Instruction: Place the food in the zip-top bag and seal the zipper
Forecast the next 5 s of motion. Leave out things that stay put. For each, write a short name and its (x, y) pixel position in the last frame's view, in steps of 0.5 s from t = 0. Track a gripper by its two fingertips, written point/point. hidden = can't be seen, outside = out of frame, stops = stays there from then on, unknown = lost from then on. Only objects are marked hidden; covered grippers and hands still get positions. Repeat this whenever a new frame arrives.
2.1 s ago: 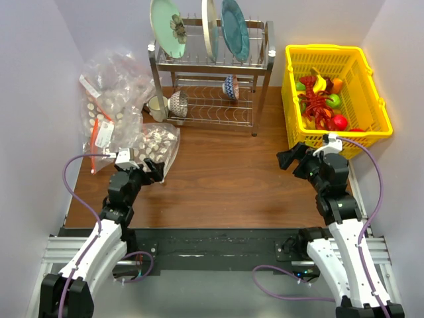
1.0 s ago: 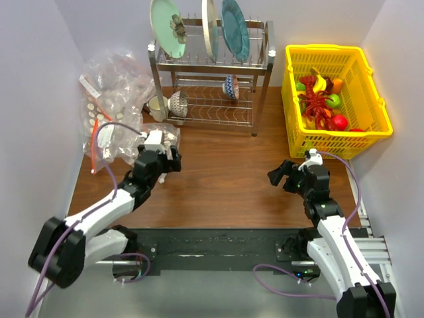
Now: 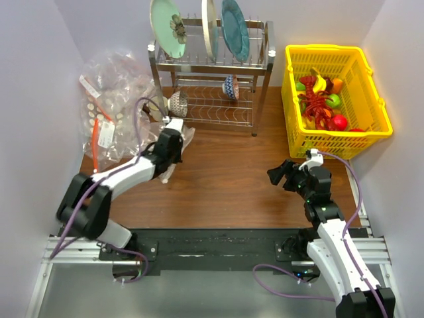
clear polka-dot zip bag with white zipper: (168, 146) (212, 154) (225, 163) (225, 163) (228, 165) (242, 169) (241, 168) (242, 169) (237, 168) (214, 170) (197, 172)
robot's left gripper: (177, 154)/(177, 154) (207, 159)/(207, 159) (221, 167)/(221, 167) (225, 167)/(225, 167) (227, 167)/(227, 167) (234, 156)/(244, 162) (229, 162)/(240, 169) (235, 164)/(235, 164) (224, 160)/(224, 160) (198, 152)/(198, 152) (199, 171)/(199, 171)
robot's right gripper: (268, 171)/(284, 175) (255, 167)/(265, 168) (243, 166)/(247, 165) (238, 165)/(242, 165) (238, 167)/(238, 167) (243, 164)/(243, 164) (245, 165)/(245, 165) (245, 165)/(245, 165) (245, 165)/(245, 165) (200, 158)/(200, 158) (218, 180)/(218, 180)

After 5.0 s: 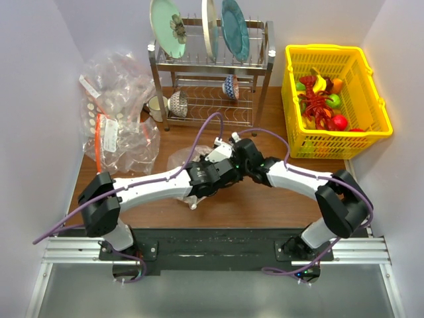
clear polka-dot zip bag with white zipper: (196, 172) (206, 172) (212, 172) (208, 163) (207, 157) (205, 152) (202, 149) (200, 150) (197, 151) stops
robot's left gripper: (199, 171)/(199, 171) (205, 162)/(205, 162) (203, 158)/(203, 158) (207, 157)/(207, 157) (211, 157)/(211, 157) (213, 159)/(213, 159) (209, 162)/(209, 162) (208, 166)/(208, 166) (206, 167)/(206, 167) stops
robot's right gripper: (217, 180)/(217, 180) (233, 181)/(233, 181) (237, 183)/(237, 183) (232, 166)/(241, 166) (263, 121)/(274, 122) (300, 89)/(311, 94) (313, 100)/(321, 106) (302, 125)/(314, 132) (307, 128)/(320, 137) (311, 131)/(315, 134) (317, 115)/(325, 121)

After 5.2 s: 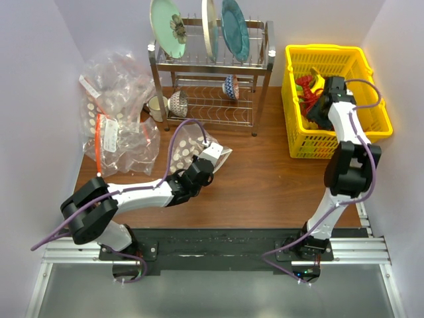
clear polka-dot zip bag with white zipper: (196, 150) (196, 150) (196, 150) (196, 149) (197, 148) (198, 146) (200, 144) (212, 145) (221, 148) (230, 151) (238, 153)
grey toy fish: hidden hidden hidden (326, 117) (332, 113) (329, 103) (305, 86) (270, 109) (263, 121) (262, 126) (262, 131)
robot's left gripper: (204, 164)/(204, 164) (204, 164)/(204, 164) (203, 163)/(203, 163) (203, 164)/(203, 164) (205, 161)/(205, 161) (210, 157)/(210, 157) (211, 154)/(211, 154) (217, 147)/(217, 147) (233, 137)/(233, 137) (242, 147)/(242, 147) (250, 144)/(250, 144)
robot's right gripper: (311, 121)/(321, 128) (315, 132)/(316, 133) (318, 127)/(318, 127) (321, 114)/(321, 114) (351, 103)/(351, 103) (337, 99)/(337, 99) (306, 85)/(306, 85) (274, 111)/(274, 111) (268, 131)/(268, 131) (273, 130)/(273, 130) (267, 135)/(267, 135)

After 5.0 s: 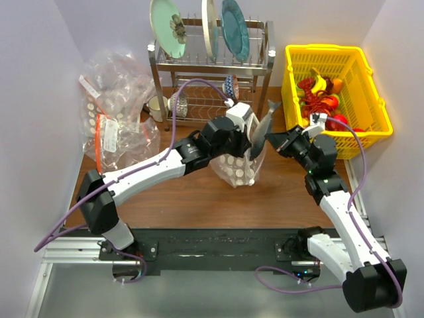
clear polka-dot zip bag with white zipper: (238, 154) (241, 152) (243, 151) (243, 149) (239, 146) (240, 139) (240, 136) (238, 135) (233, 134) (230, 138) (232, 142)
grey toy fish: (262, 131) (259, 144) (257, 156) (255, 163) (251, 161) (252, 155) (252, 153) (250, 150) (246, 146) (242, 147) (241, 150)
robot's left gripper: (250, 144)/(250, 144) (252, 137)/(252, 137) (252, 139)/(252, 139) (251, 141)/(251, 141) (246, 139)/(246, 139) (245, 129)/(245, 129) (245, 127)/(245, 127) (246, 127)/(246, 127) (248, 129)/(248, 129) (253, 129)/(253, 129) (257, 133)/(257, 133)
robot's right gripper: (266, 135)/(266, 135) (254, 146)/(254, 146) (253, 150)/(259, 150) (267, 149)/(274, 150) (269, 166)/(275, 167) (260, 167)/(264, 169) (258, 162)/(263, 164) (257, 155)/(262, 158) (254, 149)/(259, 153) (252, 145)/(257, 149) (253, 145)/(256, 148)

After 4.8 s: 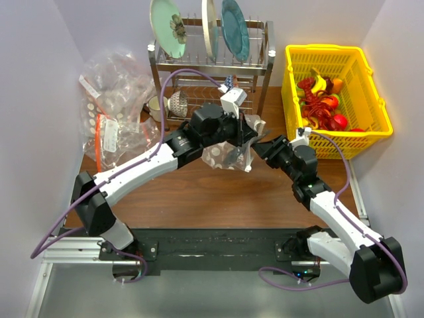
clear polka-dot zip bag with white zipper: (231, 142) (235, 144) (248, 143) (245, 144) (246, 143) (251, 141) (266, 142) (269, 143) (248, 147) (228, 158) (225, 157)
grey toy fish: (240, 150) (242, 151) (255, 155) (256, 156) (256, 154) (259, 151) (271, 150) (274, 152) (244, 156) (219, 165) (216, 165)
robot's left gripper: (257, 133)/(257, 133) (256, 133)/(256, 133) (255, 132)/(255, 132) (254, 133)/(254, 133) (253, 131)/(253, 131) (250, 136)/(250, 136) (249, 128)/(249, 128) (246, 141)/(246, 141) (240, 125)/(240, 125) (226, 137)/(226, 137) (224, 140)/(224, 140)
robot's right gripper: (252, 145)/(257, 149) (253, 146)/(257, 150) (266, 144)/(274, 147) (271, 158)/(282, 163) (261, 166)/(262, 167) (265, 149)/(265, 149) (268, 142)/(268, 142) (272, 130)/(272, 130) (264, 149)/(264, 149) (265, 127)/(275, 130) (318, 90)/(332, 98)

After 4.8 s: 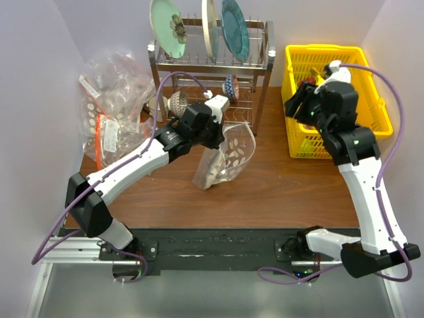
grey toy fish: (217, 164) (216, 166) (218, 162) (219, 159) (218, 159) (218, 159) (218, 159) (218, 155) stops
purple toy eggplant: hidden hidden hidden hidden hidden hidden hidden hidden (323, 126) (331, 106) (307, 105)
robot's left gripper: (223, 139)/(223, 139) (222, 140)/(222, 140) (218, 137)/(218, 137) (217, 139)/(217, 139) (216, 138)/(216, 138) (216, 138)/(216, 138) (214, 138)/(214, 138) (213, 137)/(213, 137) (212, 137)/(212, 137) (214, 138)/(214, 138) (215, 135)/(215, 135)
robot's right gripper: (287, 102)/(302, 106) (324, 95)/(335, 105) (316, 109)/(324, 122) (309, 124)/(318, 139) (311, 133)/(315, 141) (329, 113)/(333, 120) (324, 115)/(335, 133) (320, 125)/(329, 140) (327, 124)/(332, 134) (351, 92)/(357, 103) (346, 81)/(353, 91)

